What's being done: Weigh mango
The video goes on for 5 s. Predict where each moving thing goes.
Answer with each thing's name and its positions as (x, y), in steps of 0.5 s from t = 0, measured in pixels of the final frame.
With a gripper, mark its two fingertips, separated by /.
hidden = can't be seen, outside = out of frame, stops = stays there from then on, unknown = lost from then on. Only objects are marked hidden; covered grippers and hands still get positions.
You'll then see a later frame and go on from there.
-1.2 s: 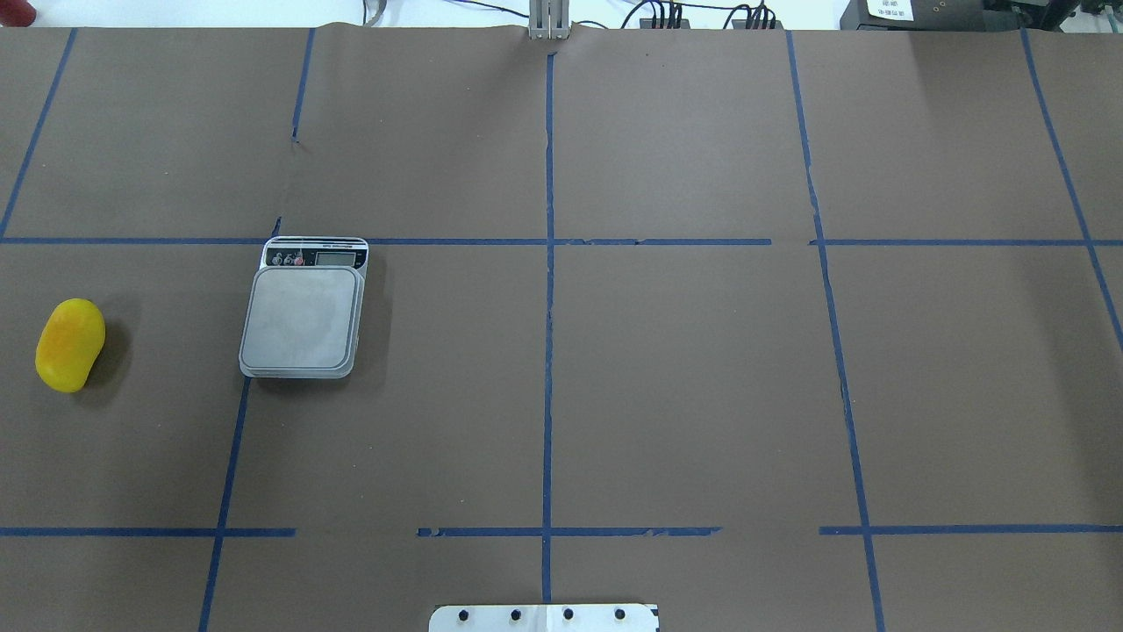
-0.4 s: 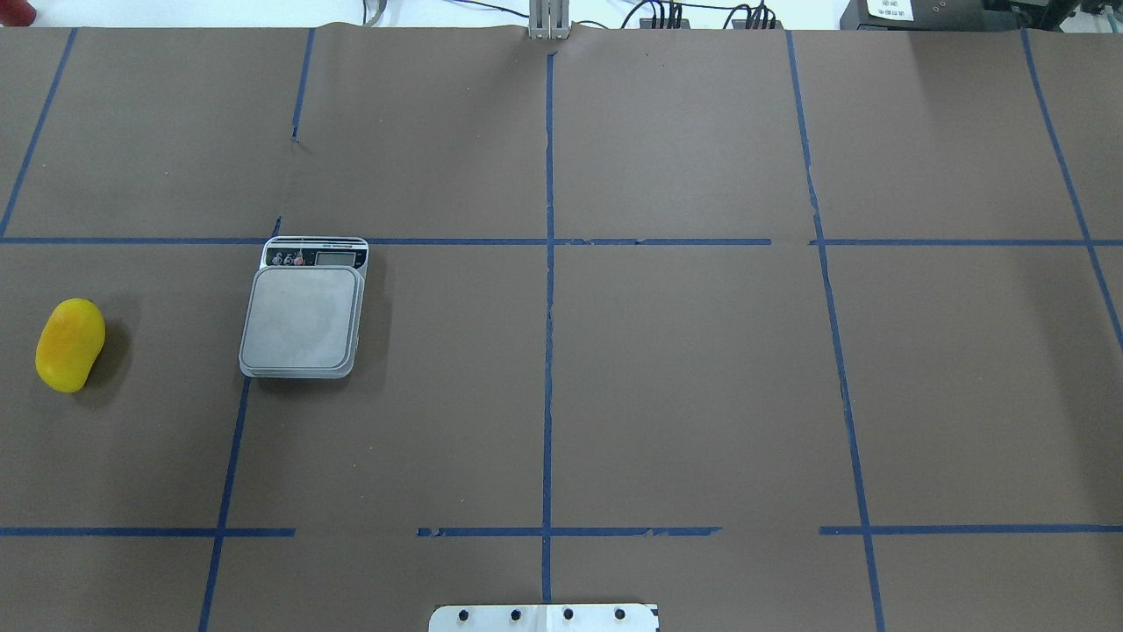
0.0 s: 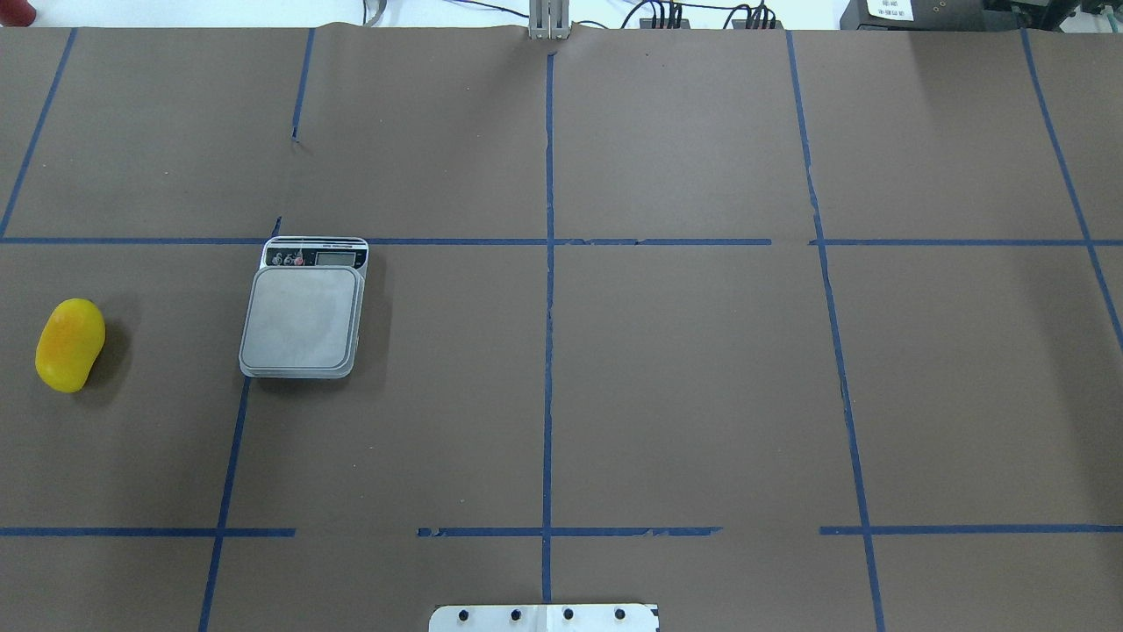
yellow mango: (70, 344) (70, 344) (70, 344) (76, 342) (136, 321) (196, 300) (247, 284) (271, 299) (291, 312) stops
robot's left gripper: outside outside/(13, 276) (37, 311)/(102, 320) (31, 319)/(95, 329) (52, 338)/(108, 348) (135, 314)/(174, 319) (244, 292)/(284, 290) (274, 314)/(314, 314) (249, 280)/(309, 279) (44, 205)/(112, 220) outside

